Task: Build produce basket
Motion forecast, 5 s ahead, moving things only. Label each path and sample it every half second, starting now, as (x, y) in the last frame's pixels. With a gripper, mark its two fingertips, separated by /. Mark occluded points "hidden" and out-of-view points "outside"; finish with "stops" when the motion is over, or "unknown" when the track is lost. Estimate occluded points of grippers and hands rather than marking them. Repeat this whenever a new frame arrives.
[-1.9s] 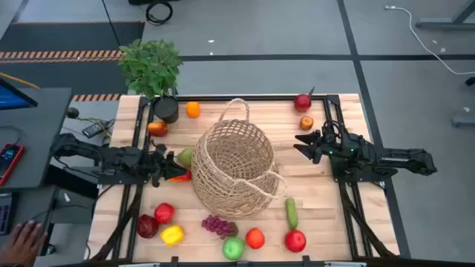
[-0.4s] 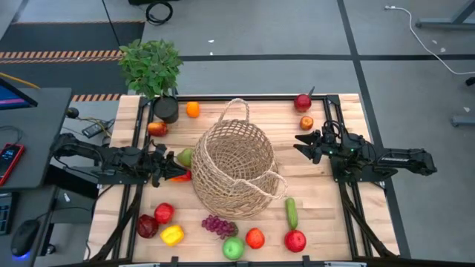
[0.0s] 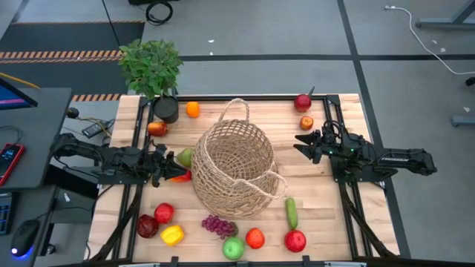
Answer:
robot's right gripper: (294, 145)/(295, 136) (298, 141)/(295, 135) (313, 133)/(303, 129) (316, 132)/(303, 130) (315, 133)/(304, 130) (311, 134)/(306, 129) (299, 137)/(297, 129) (296, 141)/(293, 131) (303, 146)/(299, 134) (306, 161)/(307, 147) (310, 171)/(314, 158)

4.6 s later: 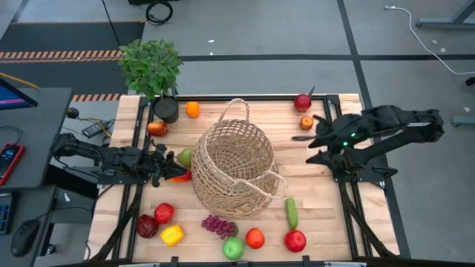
green cucumber: (292, 214) (292, 214) (292, 214) (292, 214) (292, 213) (294, 212) (298, 209) (300, 208) (302, 209) hidden hidden
robot's right gripper: (306, 163)/(309, 149) (312, 174)/(316, 161) (309, 200)/(313, 187) (316, 221)/(317, 206) (294, 225)/(303, 213) (287, 219)/(301, 213) (289, 213)/(302, 207) (292, 213)/(301, 208) (298, 212)/(305, 207) (308, 196)/(314, 190) (318, 168)/(322, 160)

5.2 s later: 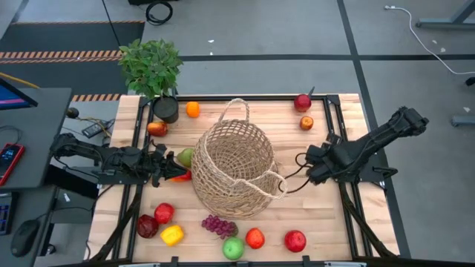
green cucumber: hidden hidden (295, 140) (288, 132) (286, 124) (286, 126) (276, 133) (253, 134) (233, 131) stops
robot's right gripper: (317, 159)/(320, 152) (316, 145)/(321, 138) (299, 144)/(303, 138) (280, 129)/(280, 125) (287, 121)/(283, 117) (287, 125)/(281, 121) (282, 133)/(275, 126) (247, 136)/(243, 128) (226, 129)/(226, 121) (226, 132)/(227, 124) (226, 133)/(225, 122)

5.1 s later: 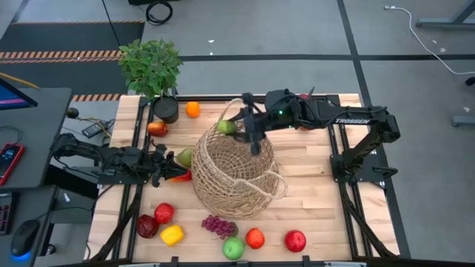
green cucumber: (232, 128) (231, 121) (231, 117) (233, 127) (232, 129) (235, 130) (235, 132) (235, 138) (235, 144) hidden hidden
robot's right gripper: (226, 136)/(224, 125) (223, 129)/(223, 117) (229, 121)/(233, 114) (229, 126)/(233, 126) (225, 125)/(224, 124) (235, 124)/(230, 122) (235, 140)/(230, 131) (236, 144)/(233, 135) (231, 151)/(231, 141) (230, 156)/(229, 147) (232, 167)/(230, 158)

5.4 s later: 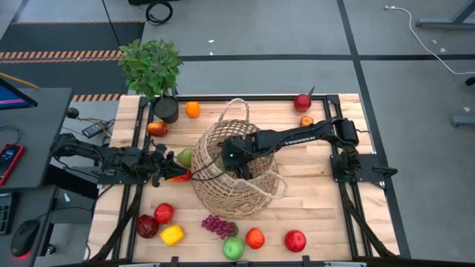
red and yellow apple: (307, 123) (307, 123) (307, 123) (307, 123) (307, 123) (307, 123) (307, 123) (307, 123) (306, 124) (301, 125) (290, 121)
robot's right gripper: (232, 170)/(230, 160) (232, 163)/(229, 149) (250, 148)/(250, 134) (275, 128)/(279, 115) (288, 121)/(296, 111) (299, 125)/(312, 114) (299, 125)/(312, 115) (300, 130)/(312, 120) (300, 130)/(309, 122) (292, 131)/(301, 125) (282, 123)/(290, 118)

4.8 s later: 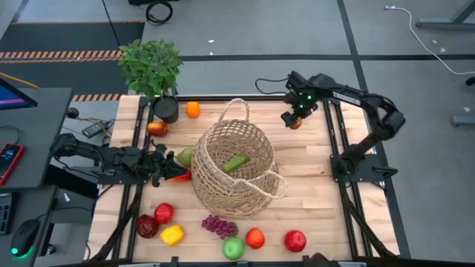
red and yellow apple: (295, 122) (282, 118) (269, 118) (259, 132) (252, 131) (249, 126) (244, 128) (237, 135) (233, 139) stops
robot's right gripper: (285, 126)/(293, 121) (274, 122)/(279, 117) (264, 121)/(260, 116) (258, 136)/(249, 129) (249, 135)/(245, 128) (249, 128)/(246, 118) (228, 138)/(228, 120) (232, 148)/(225, 132) (234, 152)/(225, 140) (228, 149)/(230, 132) (234, 151)/(245, 146)

